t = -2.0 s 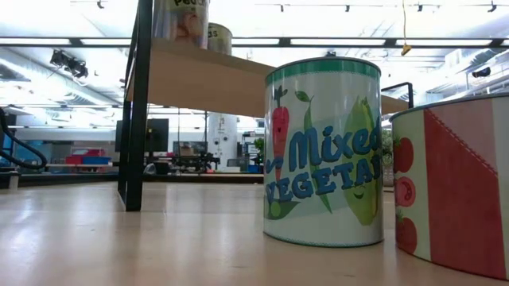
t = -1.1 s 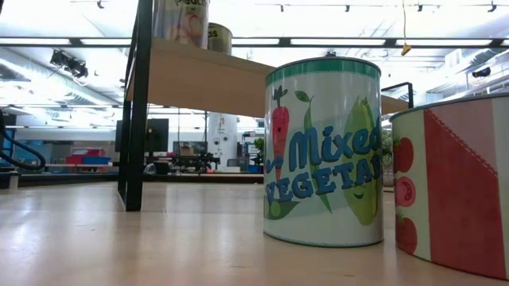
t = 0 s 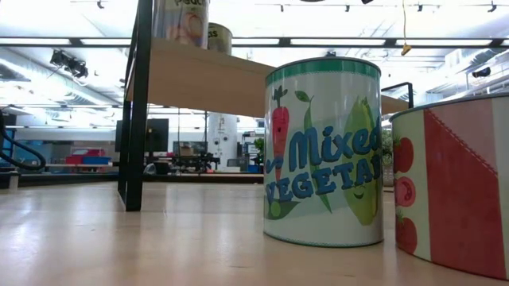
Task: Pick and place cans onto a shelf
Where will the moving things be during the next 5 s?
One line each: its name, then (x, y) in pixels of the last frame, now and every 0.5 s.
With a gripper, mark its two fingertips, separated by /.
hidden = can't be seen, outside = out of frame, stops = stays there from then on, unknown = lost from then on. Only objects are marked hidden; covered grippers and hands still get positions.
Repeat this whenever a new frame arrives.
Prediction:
oranges can: hidden hidden hidden hidden (252, 32) (256, 33) (258, 33) (253, 33) (231, 31) stops
robot's right gripper: outside outside outside/(258, 32) (242, 28)/(249, 57) (248, 46)/(254, 73) (250, 40)/(255, 72) (279, 46)/(274, 74) (286, 50)/(290, 70) (265, 47)/(277, 68) outside/(296, 36) outside

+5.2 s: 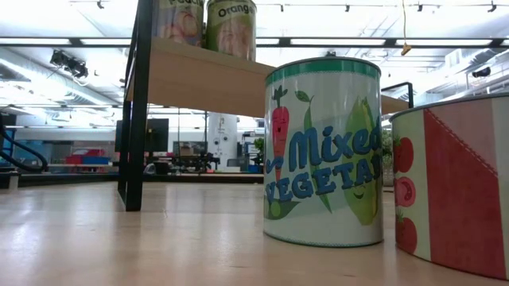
mixed vegetables can: (323, 152) (323, 152) (323, 152) (323, 152) (323, 152) (323, 152) (324, 119) (325, 36) (317, 16) (301, 36) (290, 49)
robot's right gripper: outside outside outside/(288, 46) (272, 25)/(286, 81) (273, 45)/(287, 95) (302, 99)/(303, 132) (307, 101)/(299, 129) outside outside/(293, 20) (306, 22)/(286, 40) (297, 38)/(275, 55)

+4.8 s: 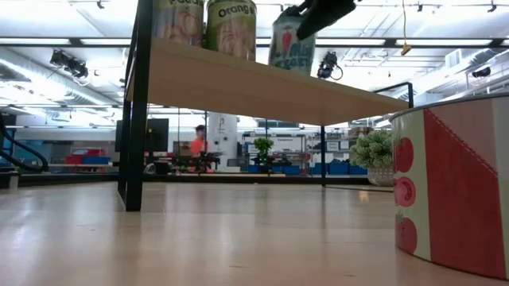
mixed vegetables can: (292, 47) (289, 50) (289, 51) (283, 50) (274, 48) stops
robot's right gripper: (299, 36)/(280, 51) (297, 32)/(274, 51) (326, 37)/(304, 55) (307, 66)/(298, 74) (307, 63)/(300, 70) outside/(326, 22) outside/(375, 38) outside/(424, 103) outside/(432, 131) outside/(446, 172) outside/(445, 172)

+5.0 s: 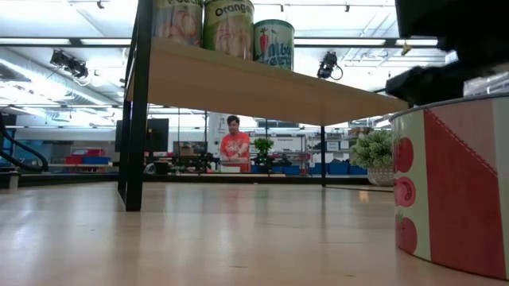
green peas can: hidden (411, 41) (340, 42) (331, 49) (323, 55) (314, 62) (315, 65) (314, 67) stops
robot's right gripper: outside/(445, 172) (431, 46)/(388, 69) (345, 46)/(330, 59) (321, 73)/(309, 82) (317, 67)/(303, 78) (318, 65)/(303, 78) (330, 61)/(310, 75) (334, 74)/(317, 77) (331, 78)/(316, 76) (332, 61)/(310, 73) (321, 61)/(298, 76)

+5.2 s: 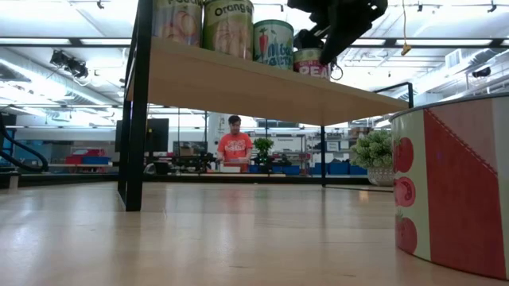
red tomato can: (469, 187) (469, 187) (469, 187) (469, 187) (465, 186) (461, 186) (470, 183) (401, 56) (354, 15) (317, 3) hidden
robot's right gripper: (321, 62)/(299, 76) (324, 34)/(304, 53) outside/(347, 1) outside outside/(355, 60) outside/(374, 126) outside/(390, 202) (430, 38)/(368, 73) outside/(335, 17) outside/(313, 14) (298, 30)/(295, 44)

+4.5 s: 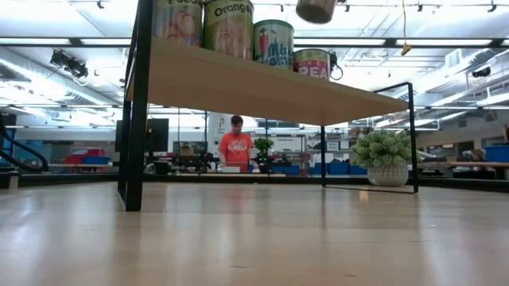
robot's right gripper: outside/(313, 14) (298, 30)/(295, 44) (277, 41)/(274, 55) (278, 70)/(273, 83) (286, 81)/(276, 92) (287, 79)/(275, 92) (287, 72)/(276, 86) (288, 61)/(280, 70) (309, 92)/(305, 96) (304, 82)/(295, 90) (294, 86)/(293, 94)

